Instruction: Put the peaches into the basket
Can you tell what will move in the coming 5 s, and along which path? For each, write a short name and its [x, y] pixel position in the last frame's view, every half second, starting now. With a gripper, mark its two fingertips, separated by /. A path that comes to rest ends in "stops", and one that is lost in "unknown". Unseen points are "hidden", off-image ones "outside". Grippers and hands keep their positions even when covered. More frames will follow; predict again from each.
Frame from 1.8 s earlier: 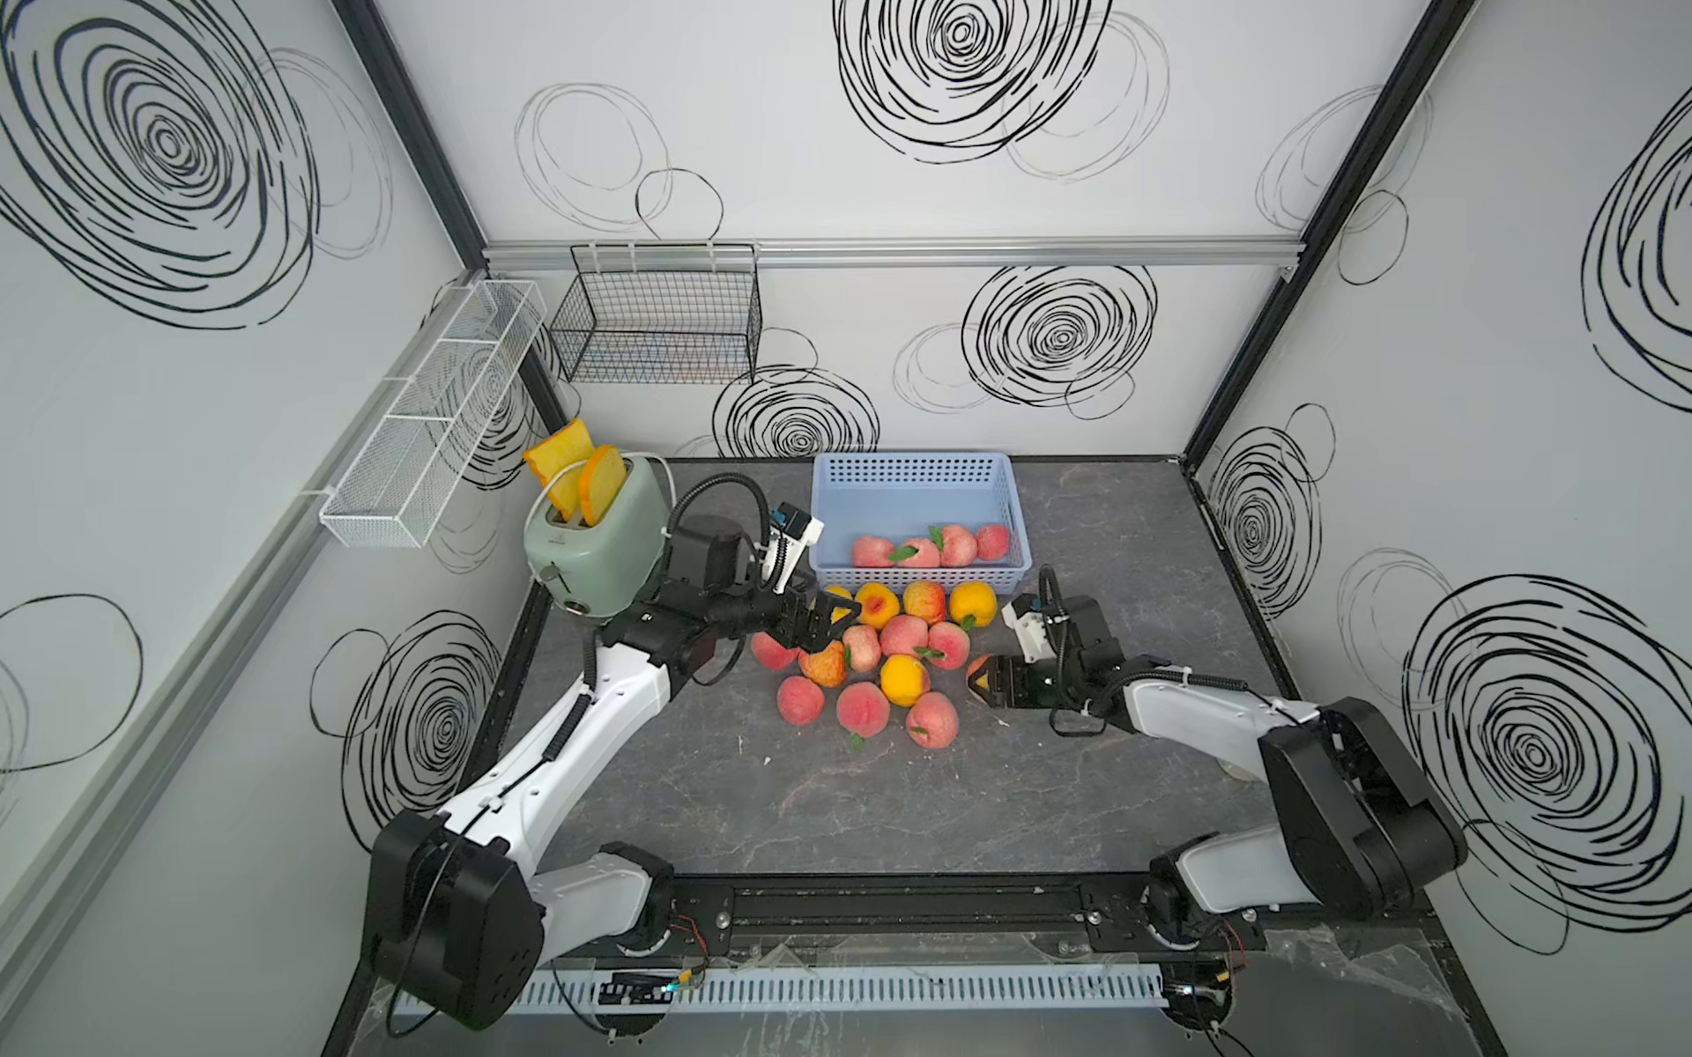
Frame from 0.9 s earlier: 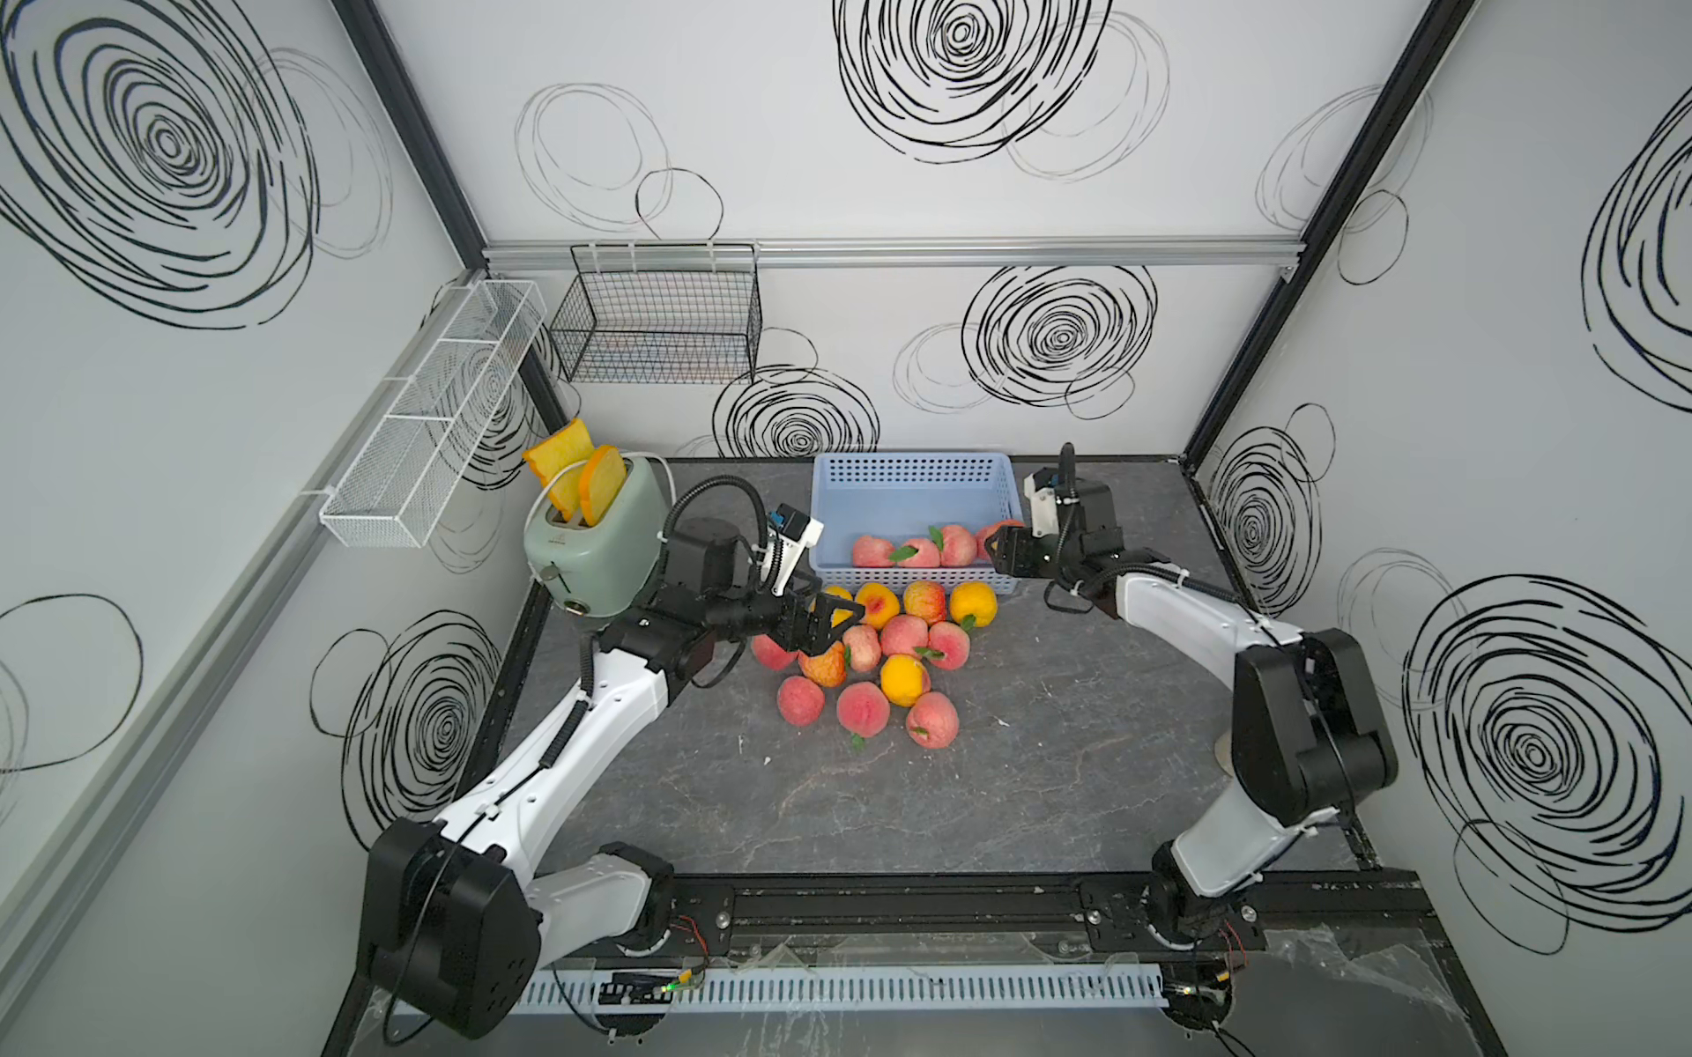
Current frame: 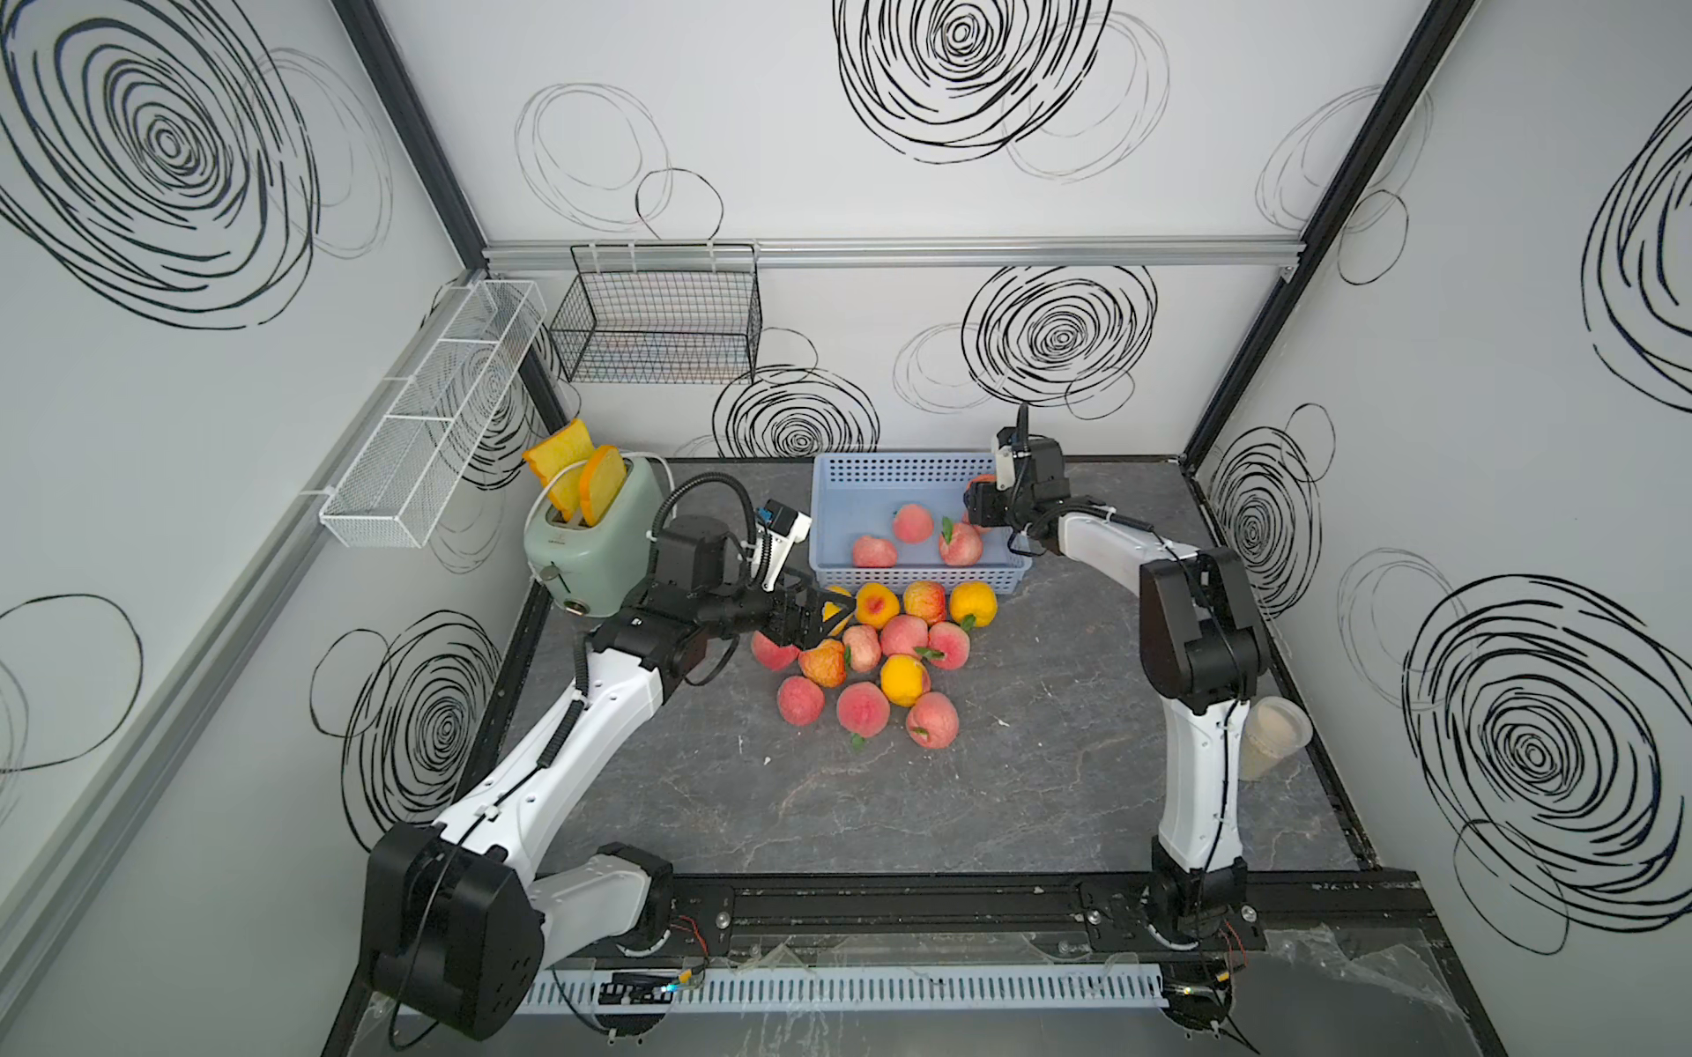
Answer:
yellow-red peach: [986, 494] [984, 510] [986, 534] stops
pink peach: [775, 647] [775, 647] [775, 647] [775, 647] [775, 647] [775, 647] [775, 647] [777, 645] [780, 637] [814, 575] [844, 539]
left gripper: [856, 602]/[828, 639] [856, 602]/[828, 639] [856, 602]/[828, 639] [849, 599]/[820, 636] [836, 603]/[813, 641] [820, 613]/[806, 654] [803, 621]/[798, 663] [799, 618]/[793, 661] [794, 611]/[791, 656] [828, 566]/[818, 608] [858, 531]/[845, 571]
right gripper: [968, 489]/[968, 515] [965, 502]/[968, 531] [965, 518]/[968, 552] [976, 522]/[979, 558] [982, 558]/[988, 599] [983, 617]/[996, 664] [984, 663]/[1002, 716] [984, 663]/[1002, 716] [984, 663]/[1002, 716] [986, 658]/[1005, 711] [968, 679]/[995, 733]

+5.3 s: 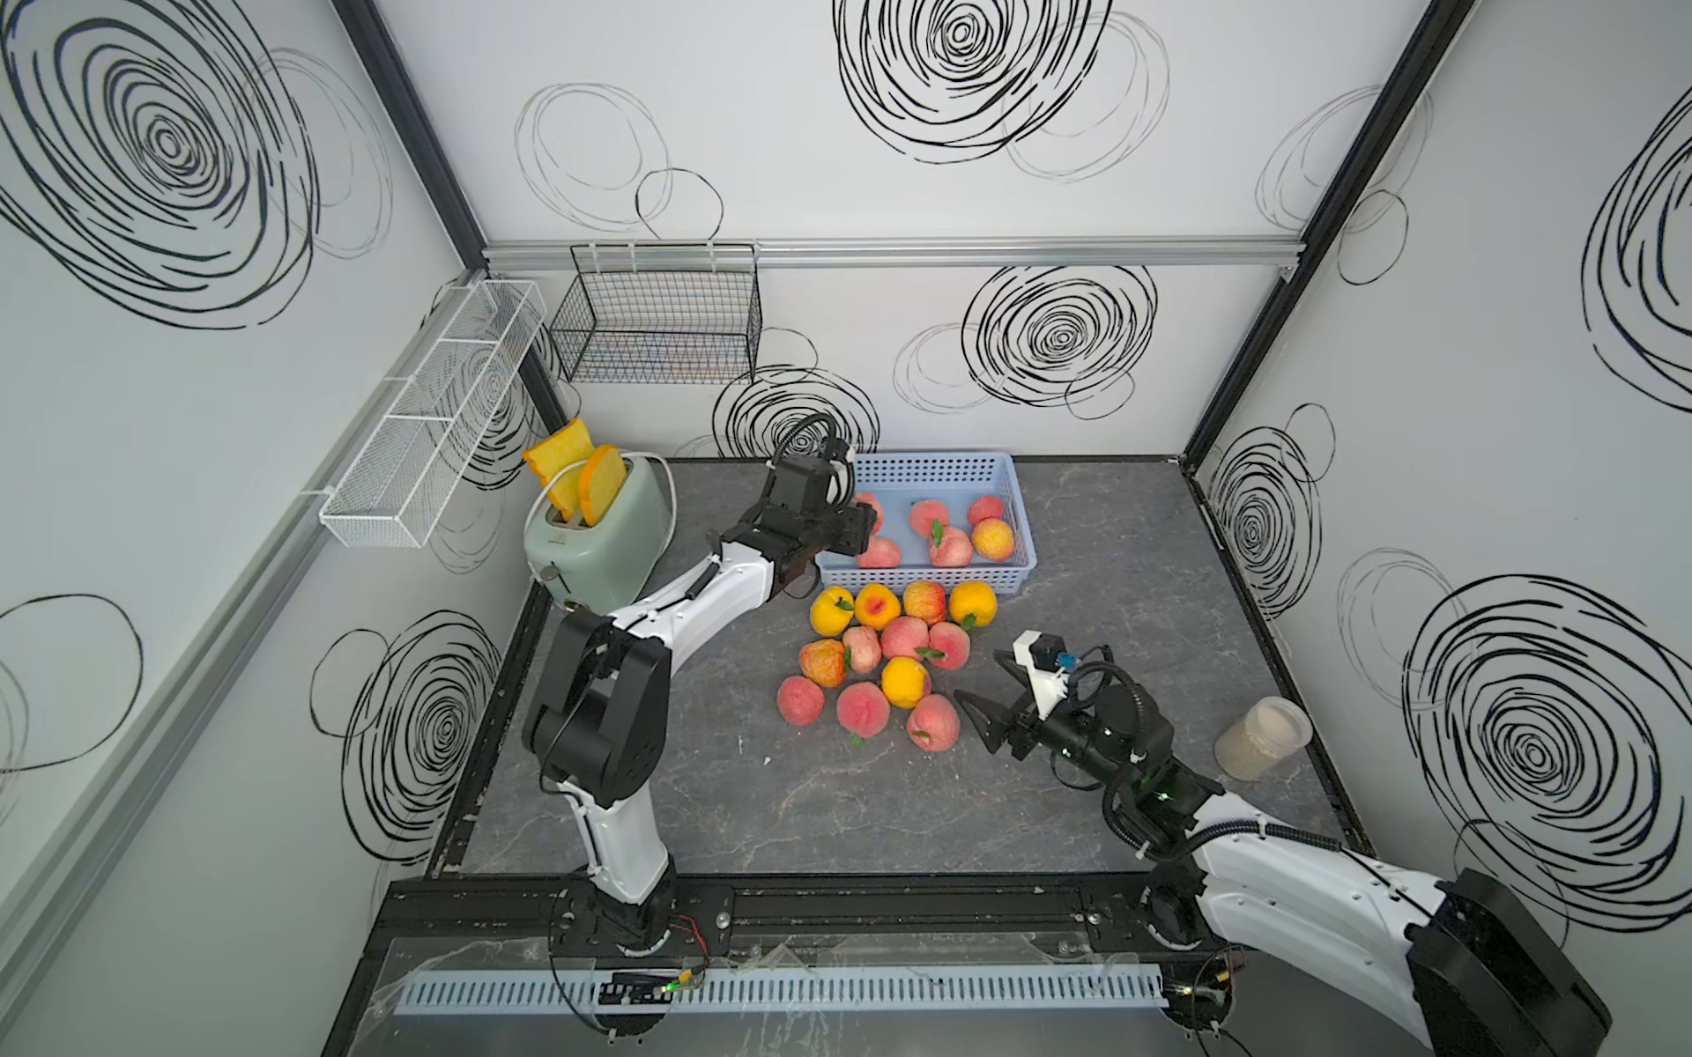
left gripper: [875, 510]/[862, 550] [889, 497]/[878, 534] [903, 496]/[892, 533] [913, 506]/[899, 544] [910, 511]/[894, 551] [897, 560]/[869, 600] [890, 648]/[850, 687] [901, 690]/[854, 727] stops
right gripper: [957, 692]/[989, 748] [949, 698]/[984, 753] [949, 697]/[984, 752] [950, 694]/[984, 749] [955, 685]/[988, 741] [977, 661]/[1004, 712] [997, 630]/[1016, 673] [984, 621]/[999, 658] [968, 597]/[986, 629] [975, 593]/[993, 624] [981, 589]/[1000, 619]

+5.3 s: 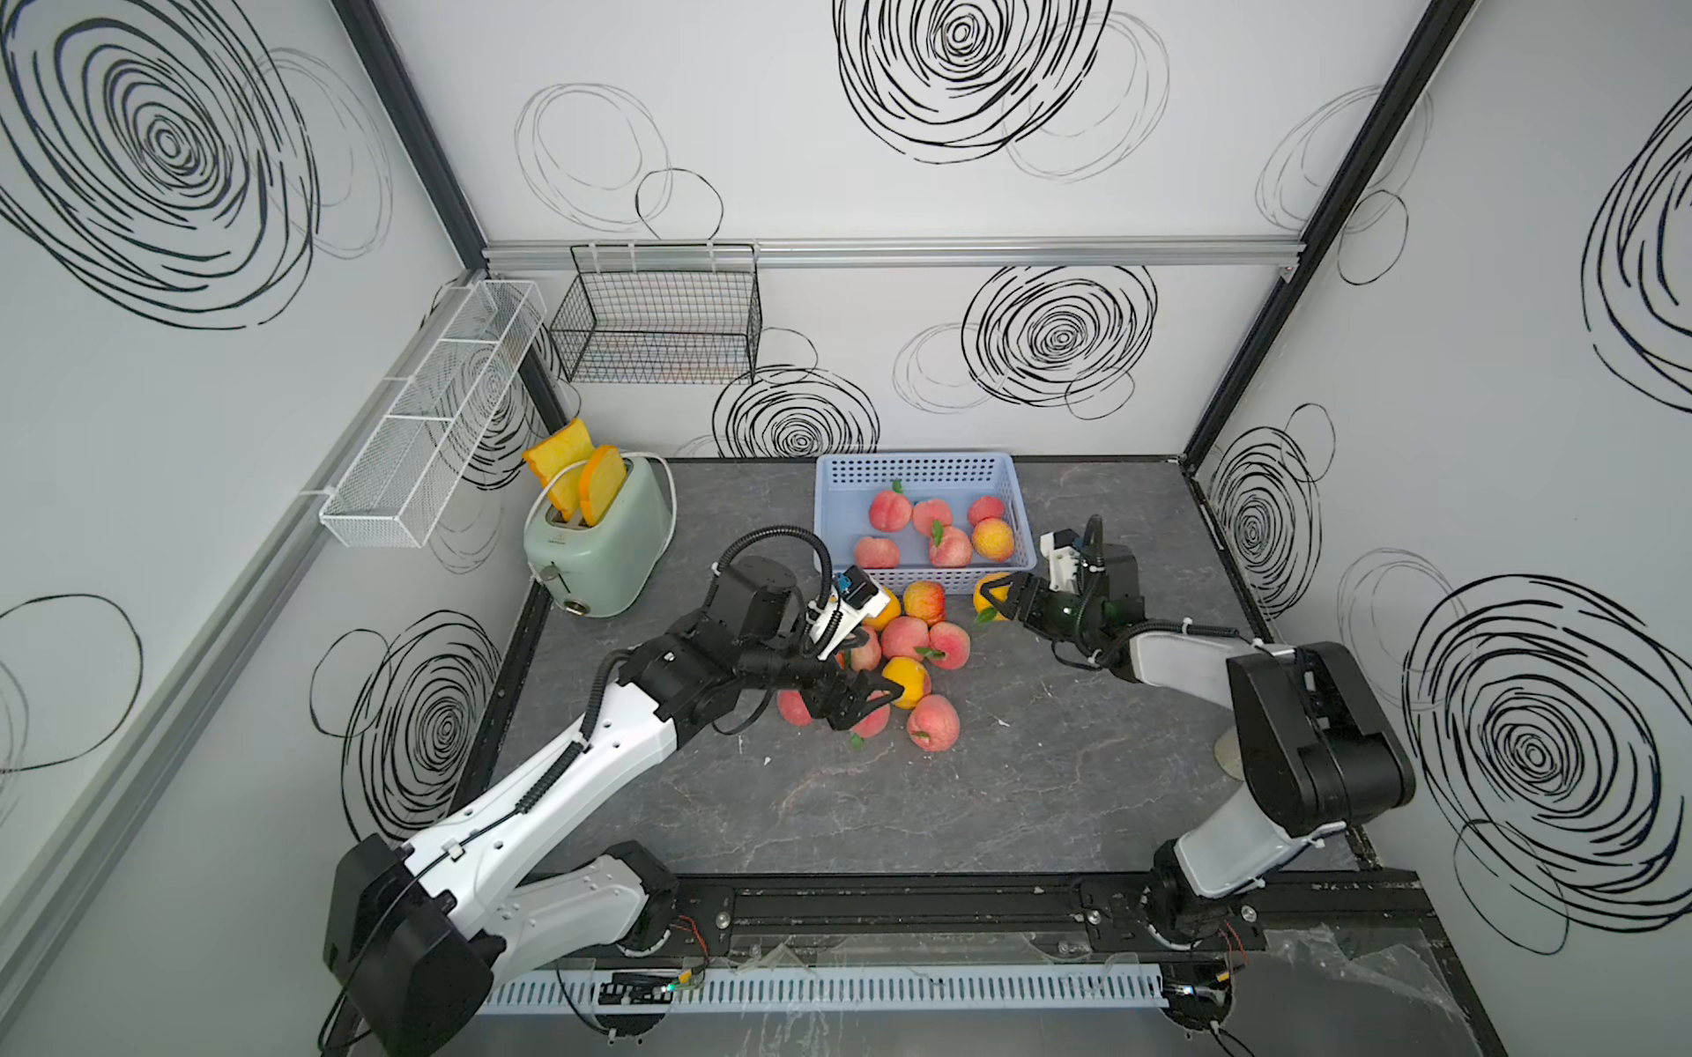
yellow peach with leaf: [997, 597] [997, 534] [988, 496] [975, 480] [968, 480] [961, 488] stops
left gripper: [904, 690]/[854, 727] [904, 690]/[854, 727] [904, 690]/[854, 727] [904, 690]/[856, 727] [904, 690]/[856, 727] [904, 689]/[856, 726] [900, 680]/[852, 717] [883, 655]/[845, 693] [849, 658]/[830, 700] [827, 674]/[816, 719] [821, 678]/[811, 723]
right gripper: [986, 587]/[1005, 616] [984, 526]/[998, 555] [970, 488]/[978, 517] [956, 474]/[964, 501] [950, 470]/[955, 501] [951, 472]/[954, 508] [968, 505]/[976, 544] [984, 607]/[1004, 653] [957, 719]/[994, 772] [943, 736]/[983, 789] [936, 747]/[979, 798]

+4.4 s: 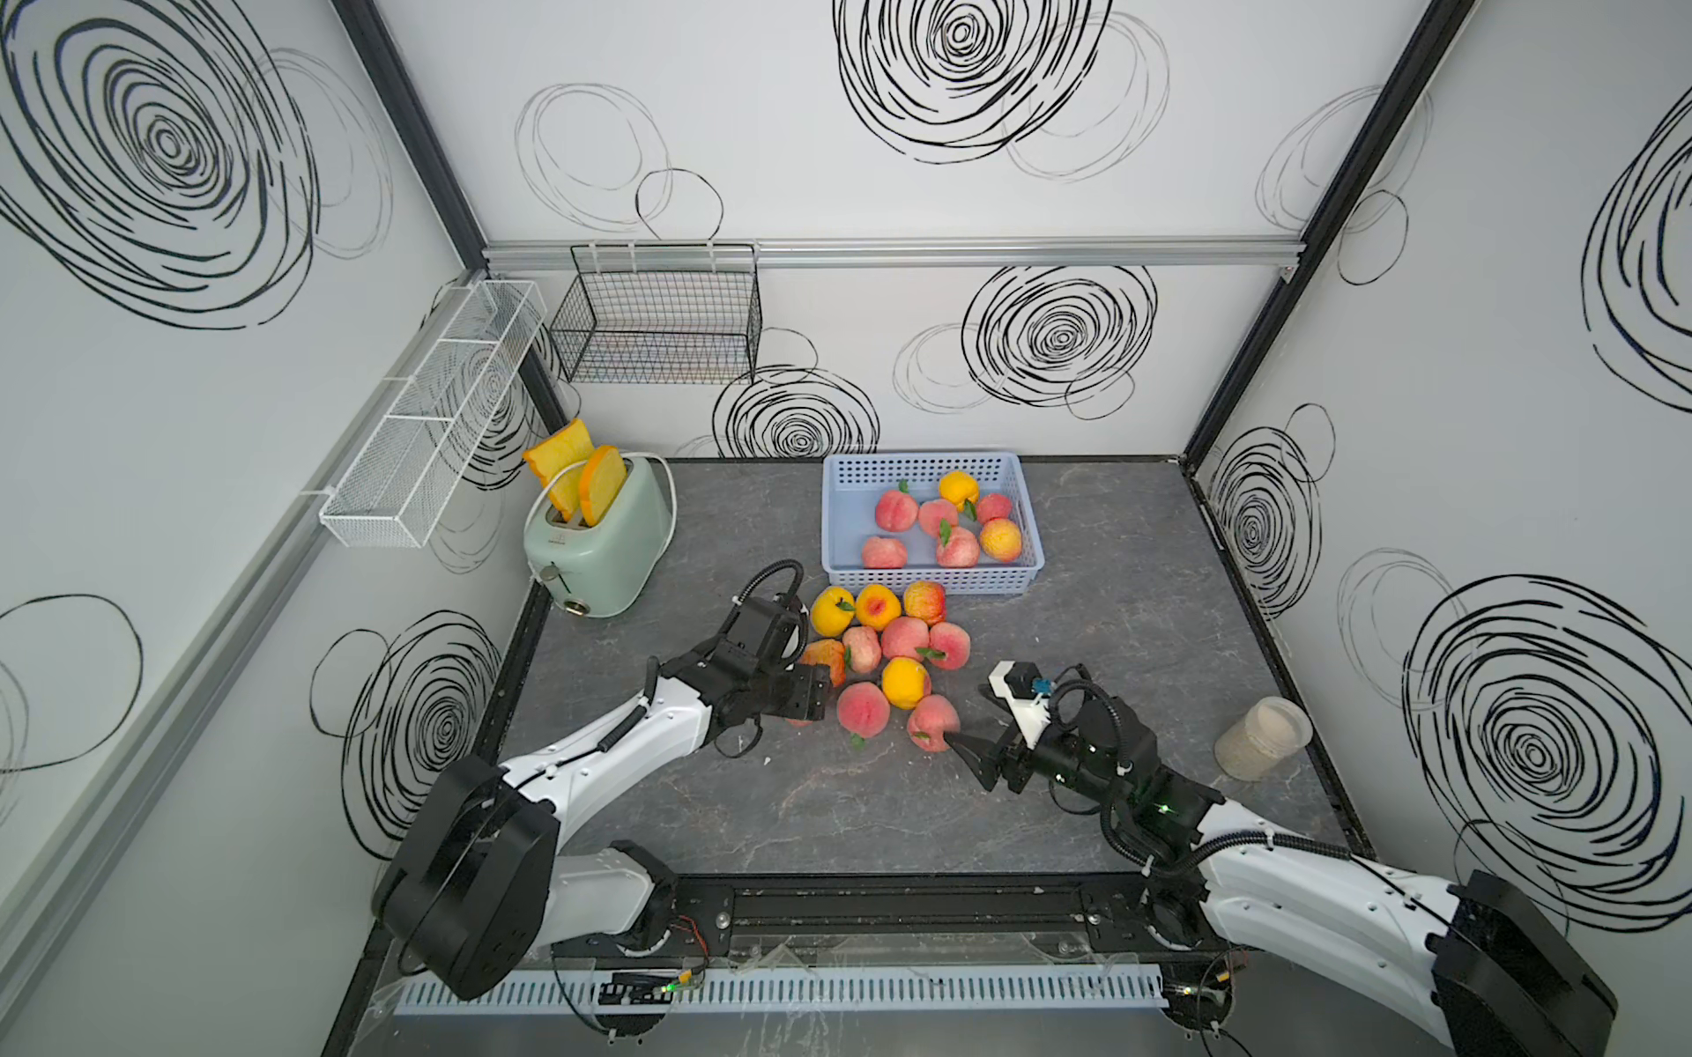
pink peach: [798, 700] [798, 702] [797, 701] [802, 674] [824, 610] [855, 539] [860, 538] [864, 546] stops
left gripper: [828, 674]/[817, 719] [822, 677]/[811, 722] [817, 678]/[806, 723] [822, 651]/[810, 696] [847, 589]/[833, 633] [878, 520]/[865, 562] [881, 519]/[871, 556] [888, 528]/[877, 565] [896, 531]/[883, 570] stops

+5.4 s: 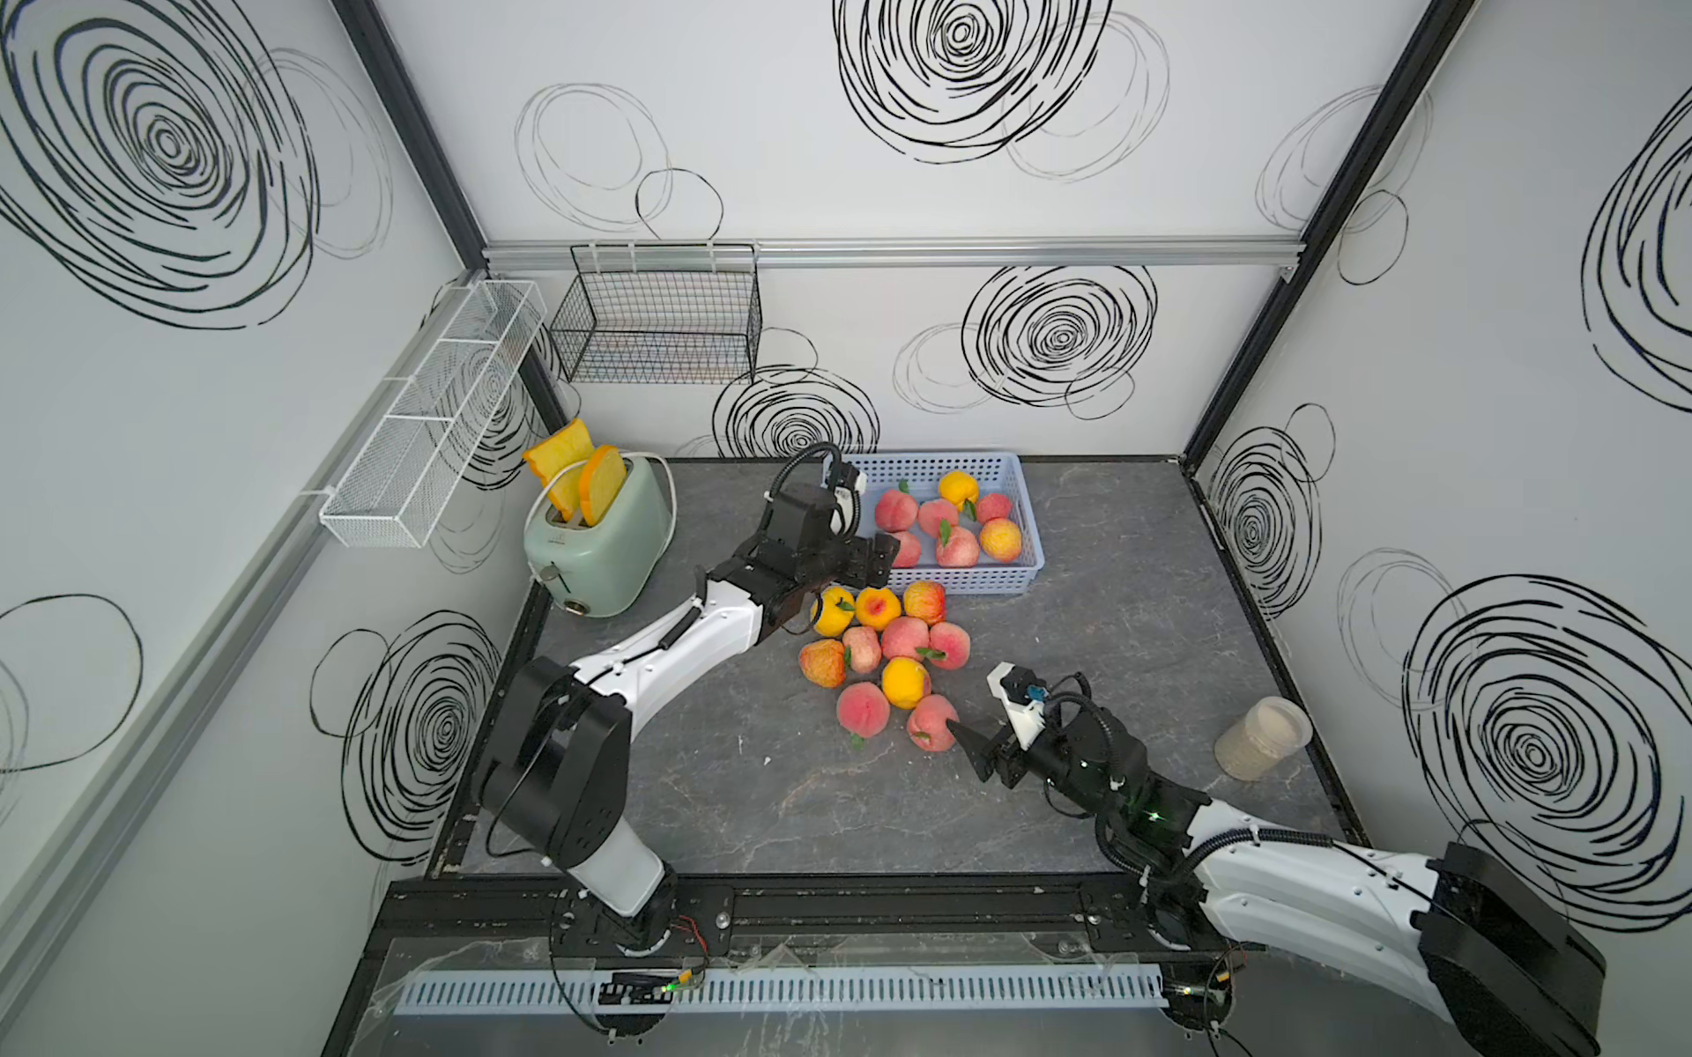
pink peach: [931, 721] [931, 721] [931, 721] [931, 721] [931, 721] [941, 719] [974, 686] [989, 615] [1000, 534] [984, 508] [970, 512]
left gripper: [899, 542]/[880, 584] [880, 629]/[846, 669] [875, 669]/[833, 706] [875, 669]/[833, 706] [875, 669]/[833, 706] [875, 669]/[833, 706] [875, 669]/[833, 706] [874, 666]/[832, 703] stops
right gripper: [947, 721]/[981, 777] [957, 692]/[986, 745] [970, 716]/[997, 756] [939, 721]/[968, 756] [923, 721]/[954, 753] [923, 716]/[954, 745] [956, 681]/[985, 712] [971, 610]/[992, 641] [981, 531]/[994, 560] [966, 501]/[974, 530] [950, 503]/[958, 532]

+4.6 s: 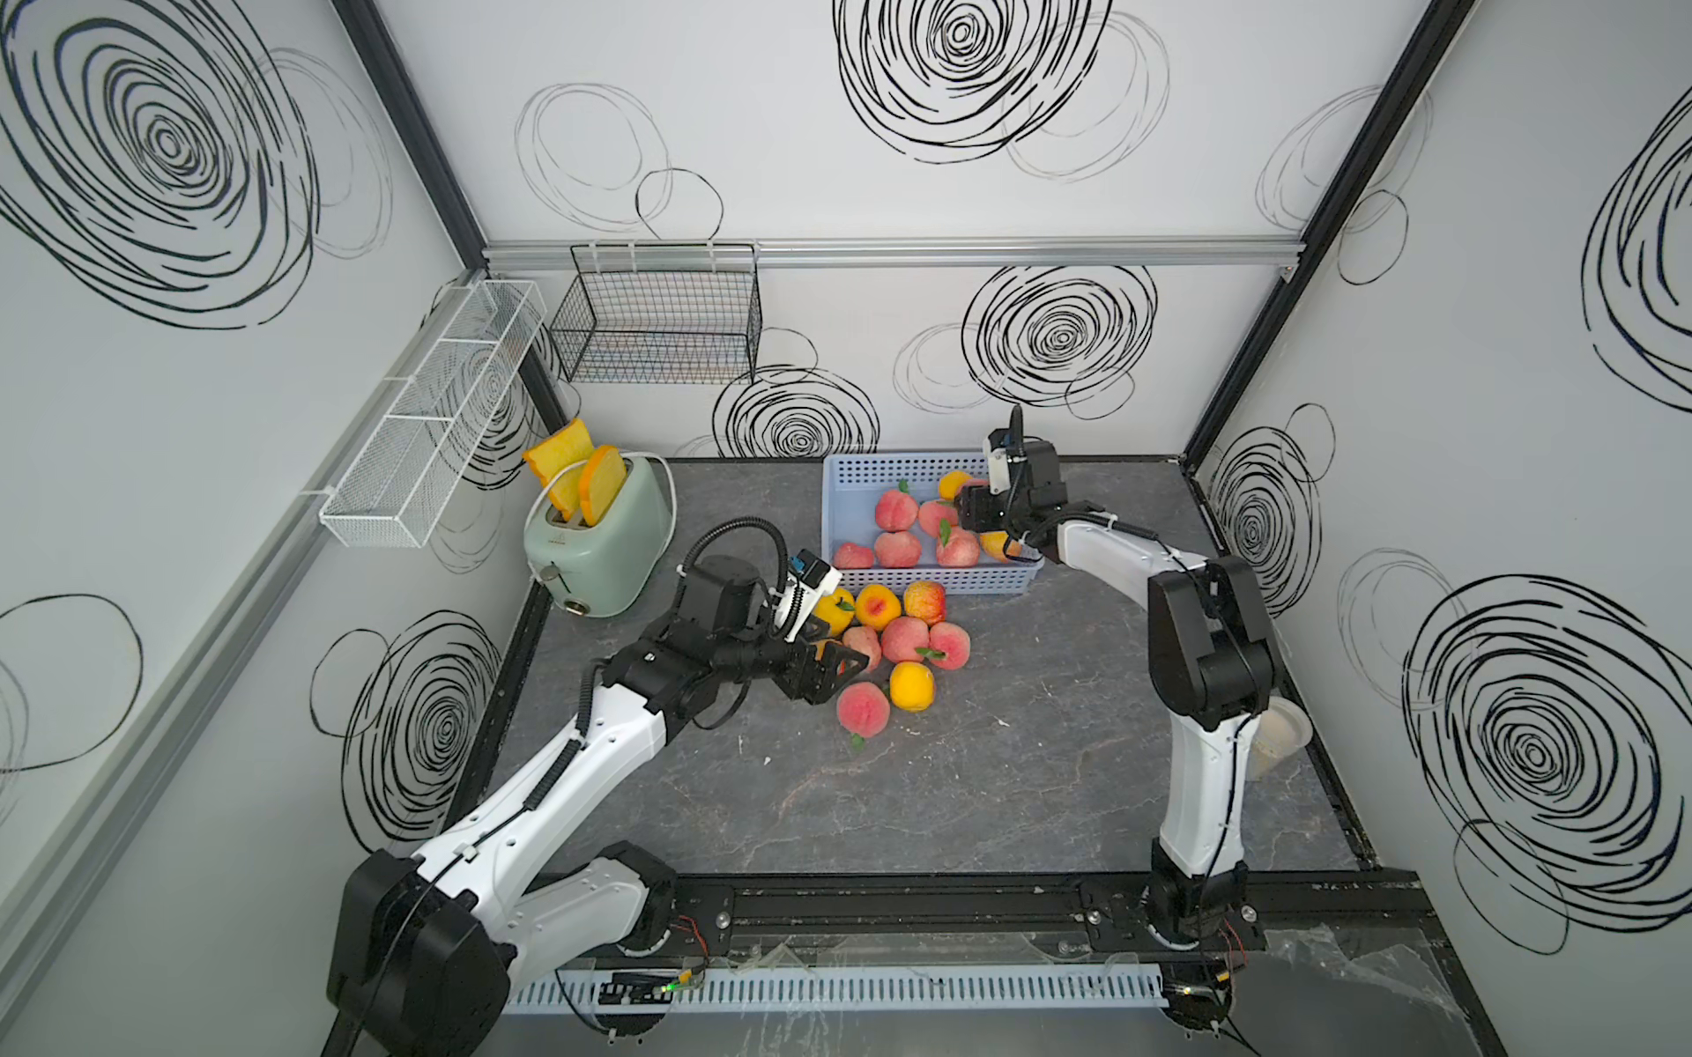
left gripper: [867, 661]/[828, 698] [864, 658]/[825, 698] [864, 658]/[825, 698] [865, 658]/[825, 697] [866, 654]/[828, 692] [858, 635]/[832, 675] [841, 609]/[828, 649] [846, 592]/[836, 632] stops
right gripper: [960, 497]/[968, 526] [947, 505]/[954, 534] [950, 498]/[957, 534] [967, 503]/[974, 542] [984, 560]/[1000, 602] [974, 672]/[1004, 727] [953, 714]/[991, 767] [938, 727]/[981, 780] stops

